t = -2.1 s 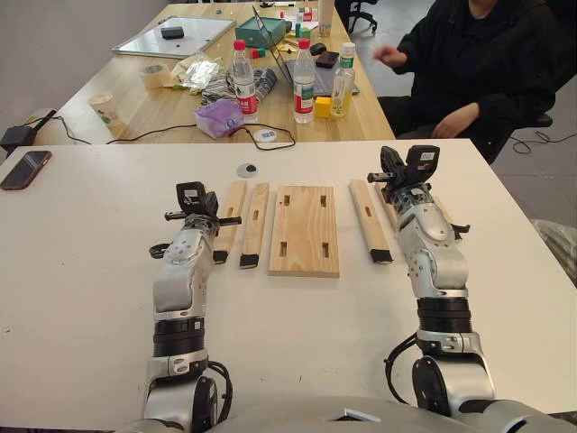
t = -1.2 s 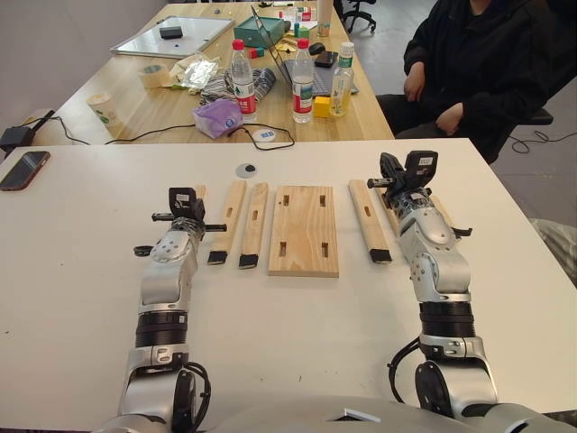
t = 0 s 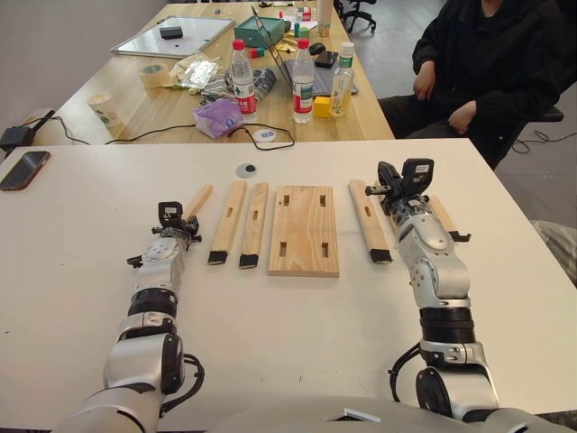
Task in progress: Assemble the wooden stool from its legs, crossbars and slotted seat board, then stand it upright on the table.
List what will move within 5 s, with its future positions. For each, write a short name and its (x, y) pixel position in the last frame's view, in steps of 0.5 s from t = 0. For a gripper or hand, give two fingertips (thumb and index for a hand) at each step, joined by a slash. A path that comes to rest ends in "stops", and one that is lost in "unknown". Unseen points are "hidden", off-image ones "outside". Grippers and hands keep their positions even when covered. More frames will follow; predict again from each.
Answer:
short wooden crossbar: (195, 205) (196, 206) (200, 173) (300, 94) (300, 105) (293, 106) (309, 124) (332, 142) (366, 169) (399, 196) (388, 183)
left gripper: (183, 217)/(195, 216) (184, 217)/(198, 217) (191, 192)/(204, 191) (272, 124)/(291, 136) (280, 138)/(297, 149) (277, 139)/(294, 149) (291, 153)/(306, 163) (280, 148)/(298, 157) (256, 139)/(278, 145) (233, 129)/(259, 133) (232, 133)/(257, 138)
right gripper: (380, 163)/(386, 163) (378, 161)/(384, 161) (369, 154)/(374, 152) (334, 102)/(337, 90) (324, 111)/(328, 96) (314, 109)/(311, 101) (317, 104)/(312, 96) (340, 123)/(336, 115) (374, 157)/(372, 150) (408, 190)/(408, 184) (398, 178)/(397, 170)
hand on the left: (429, 96)/(423, 100) (432, 97)/(426, 100) (436, 96)/(430, 100) (441, 100)/(434, 106) (449, 111)/(442, 116) (453, 114)/(447, 119) (460, 110)/(454, 116) (464, 106)/(459, 112) (462, 98)/(456, 104) (460, 91)/(454, 96) (460, 97)/(455, 101)
hand on the right: (450, 119)/(451, 127) (454, 119)/(454, 127) (460, 120)/(462, 127) (470, 121)/(472, 129) (488, 124)/(490, 132) (495, 125)/(494, 134) (488, 116)/(485, 122) (480, 110)/(476, 116) (472, 108)/(467, 116) (464, 106)/(458, 116) (466, 109)/(461, 119)

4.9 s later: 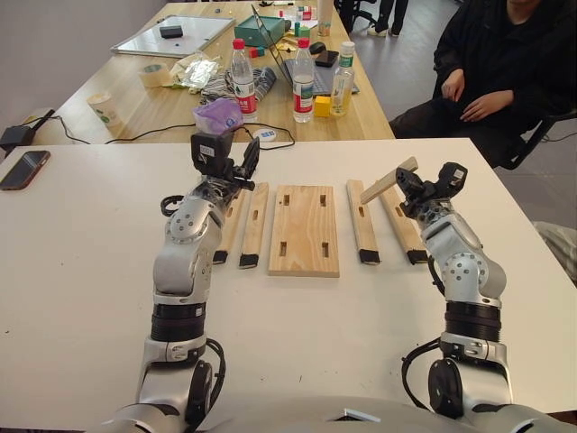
short wooden crossbar: (389, 180) (385, 194) (377, 192) (386, 195) (378, 197) (371, 199) (382, 196) (375, 197) stops
slotted wooden leg with black tip: (362, 221) (362, 221) (366, 222) (379, 223) (374, 223) stops
left gripper: (233, 133)/(258, 138) (232, 133)/(256, 138) (232, 133)/(255, 139) (229, 134)/(253, 140) (279, 107)/(298, 113) (303, 105)/(316, 109) (276, 119)/(288, 122) (262, 127)/(272, 130) (254, 128)/(263, 131) (246, 129)/(255, 132) (238, 130)/(248, 133)
right gripper: (398, 175)/(398, 168) (394, 189)/(394, 181) (380, 183)/(389, 181) (387, 187)/(397, 185) (378, 195)/(389, 193) (362, 210)/(377, 205) (362, 174)/(373, 169) (366, 120)/(378, 118) (375, 154)/(388, 152) (383, 188)/(398, 186) (387, 221)/(404, 219)

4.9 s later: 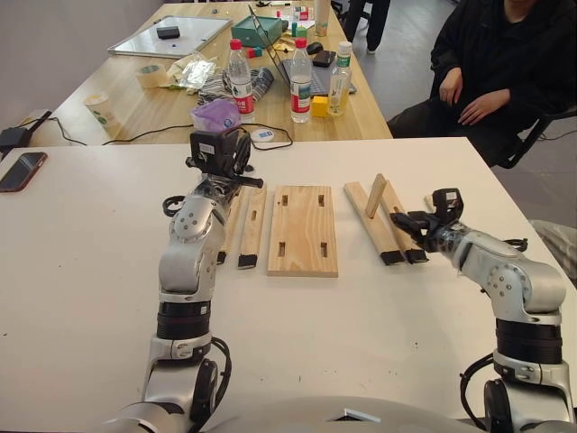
short wooden crossbar: (375, 197) (375, 197) (376, 180) (399, 24) (375, 56) (348, 99) (314, 181) (288, 209) (282, 206) (285, 204) (288, 202)
slotted wooden leg with black tip: (373, 223) (373, 223) (365, 205) (318, 63) (288, 87) (264, 117) (265, 177) (263, 204) (259, 205) (257, 203) (255, 200)
left gripper: (240, 130)/(249, 133) (232, 132)/(243, 134) (230, 132)/(240, 134) (269, 72)/(278, 69) (261, 69)/(271, 63) (257, 80)/(267, 75) (268, 143)/(278, 155) (271, 176)/(278, 198) (267, 182)/(272, 205) (264, 182)/(265, 204) (261, 183)/(259, 204)
right gripper: (390, 215)/(407, 213) (371, 247)/(393, 242) (371, 235)/(391, 230) (342, 143)/(360, 136) (334, 175)/(348, 162) (327, 209)/(338, 189) (323, 246)/(333, 220) (329, 256)/(338, 228) (332, 254)/(341, 227) (330, 257)/(339, 231) (327, 260)/(336, 234)

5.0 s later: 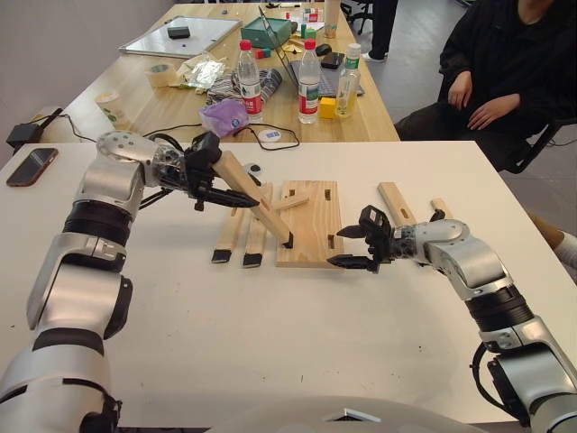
short wooden crossbar: (288, 202) (290, 205) (293, 209) (275, 226) (267, 230) (267, 230) (267, 230) (267, 230) (267, 230) (267, 228) (268, 224)
slotted wooden leg with black tip: (255, 200) (264, 209) (274, 219) (293, 240) (297, 245) stops
slotted wooden leg with black tip: (259, 225) (258, 225) (257, 226) (254, 225) (253, 225) (253, 225) (253, 224) (252, 223) (252, 222) stops
slotted wooden seat board: (311, 225) (312, 227) (313, 230) (317, 243) stops
left gripper: (261, 183)/(259, 204) (269, 193)/(271, 215) (280, 203)/(285, 228) (271, 194)/(279, 216) (246, 182)/(252, 186) (233, 196)/(235, 218) (256, 245)/(255, 270) (266, 226)/(267, 250) (270, 221)/(273, 244) (257, 217)/(260, 237) (250, 209)/(260, 222)
right gripper: (327, 260)/(336, 234) (325, 264)/(336, 238) (324, 267)/(335, 241) (324, 267)/(337, 241) (327, 268)/(339, 244) (329, 272)/(342, 248) (329, 272)/(342, 249) (326, 272)/(339, 249) stops
hand on the left: (467, 103)/(461, 110) (468, 103)/(462, 110) (469, 103)/(463, 108) (470, 96)/(462, 101) (470, 92)/(462, 98) (470, 94)/(462, 100) stops
hand on the right: (474, 115)/(468, 125) (474, 106)/(468, 115) (481, 97)/(478, 106) (491, 100)/(487, 109) (490, 101)/(484, 110) (492, 106)/(487, 116) (493, 109)/(489, 119) (494, 109)/(490, 119) (496, 108)/(492, 117) stops

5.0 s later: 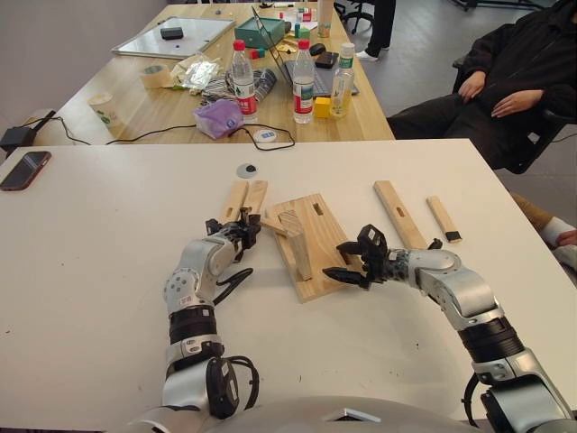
short wooden crossbar: (268, 224) (224, 173) (207, 182) (213, 185) (218, 189) (218, 195) (218, 195) (217, 195) (218, 196) (208, 188) (263, 140)
slotted wooden leg with black tip: (227, 222) (226, 222) (226, 222) (226, 222) (225, 223) (225, 226) (225, 226) (225, 226) (226, 226) (215, 220) (244, 171)
slotted wooden leg with black tip: (248, 220) (247, 219) (247, 219) (247, 219) (247, 219) (246, 220) (247, 219) (247, 219) (247, 219) (247, 219) (250, 206)
left gripper: (250, 209)/(260, 222) (204, 163)/(210, 171) (193, 171)/(202, 171) (200, 174)/(210, 171) (208, 179)/(218, 178) (211, 200)/(222, 200) (207, 219)/(220, 221) (206, 241)/(222, 248) (207, 253)/(221, 259) (197, 246)/(210, 249) (202, 157)/(218, 161)
right gripper: (323, 270)/(336, 247) (323, 269)/(336, 247) (324, 267)/(337, 244) (324, 266)/(337, 242) (324, 265)/(337, 242) (324, 265)/(337, 242) (324, 267)/(338, 244) (325, 269)/(339, 246) (325, 270)/(339, 246) (325, 255)/(340, 236) (346, 137)/(344, 131)
hand on the left: (474, 96)/(465, 101) (474, 96)/(465, 101) (475, 96)/(466, 101) (475, 96)/(466, 101) (475, 96)/(466, 102) (472, 97)/(463, 103) (473, 96)/(464, 102) (474, 96)/(465, 102) (474, 97)/(465, 103) (447, 89)/(439, 96) (446, 89)/(438, 93)
hand on the right: (496, 106)/(492, 115) (496, 106)/(492, 115) (497, 106)/(493, 115) (497, 106)/(493, 115) (518, 59)/(508, 71) (522, 41)/(516, 49) (521, 38)/(516, 50) (562, 62)/(563, 68) (567, 65)/(569, 71) (522, 114)/(517, 125) (509, 147)/(504, 159)

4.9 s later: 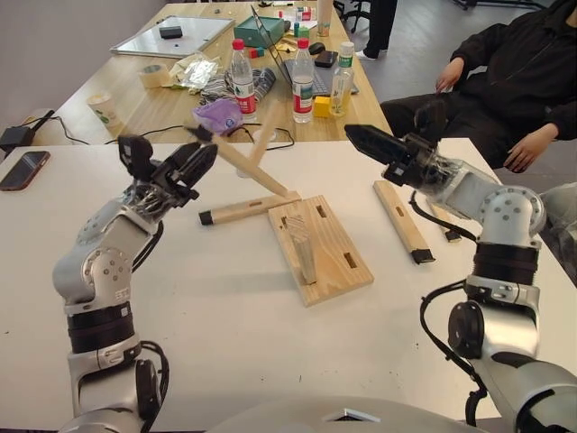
short wooden crossbar: (265, 133) (255, 168) (238, 199) (229, 210) (230, 210) (232, 210) (244, 210) (266, 217) (253, 246) (239, 264) (239, 264)
slotted wooden leg with black tip: (302, 250) (304, 237) (305, 232) stops
slotted wooden leg with black tip: (243, 163) (248, 204) (250, 226) (249, 229) (251, 229) (253, 228) (276, 172) (313, 93) (336, 79) (340, 89) (344, 80)
slotted wooden leg with black tip: (250, 207) (250, 199) stops
slotted wooden seat board: (320, 250) (331, 243) stops
left gripper: (200, 143)/(216, 145) (212, 215)/(223, 222) (210, 241)/(219, 245) (211, 235)/(219, 239) (217, 239)/(226, 246) (223, 252)/(234, 259) (236, 206)/(249, 214) (259, 143)/(276, 156) (271, 134)/(290, 148) (271, 143)/(290, 157) (251, 126)/(274, 149)
right gripper: (347, 133)/(345, 126) (343, 154)/(341, 148) (340, 166)/(338, 161) (339, 169)/(338, 164) (339, 171)/(338, 166) (339, 172)/(338, 169) (338, 140)/(339, 124) (337, 92)/(340, 56) (348, 76)/(356, 27) (358, 74)/(364, 34) (368, 66)/(370, 34)
hand on the left: (445, 88)/(437, 92) (451, 90)/(442, 95) (459, 92)/(450, 97) (460, 91)/(451, 96) (448, 91)/(440, 95) (433, 91)/(426, 95) (410, 91)/(403, 95) (392, 89)/(384, 92) (416, 70)/(409, 73) (430, 62)/(421, 64) (432, 66)/(424, 66)
hand on the right: (509, 152)/(504, 164) (506, 127)/(506, 136) (505, 122)/(507, 130) (503, 123)/(505, 130) (494, 121)/(494, 128) (481, 120)/(477, 128) (466, 116)/(464, 125) (456, 109)/(456, 118) outside outside outside

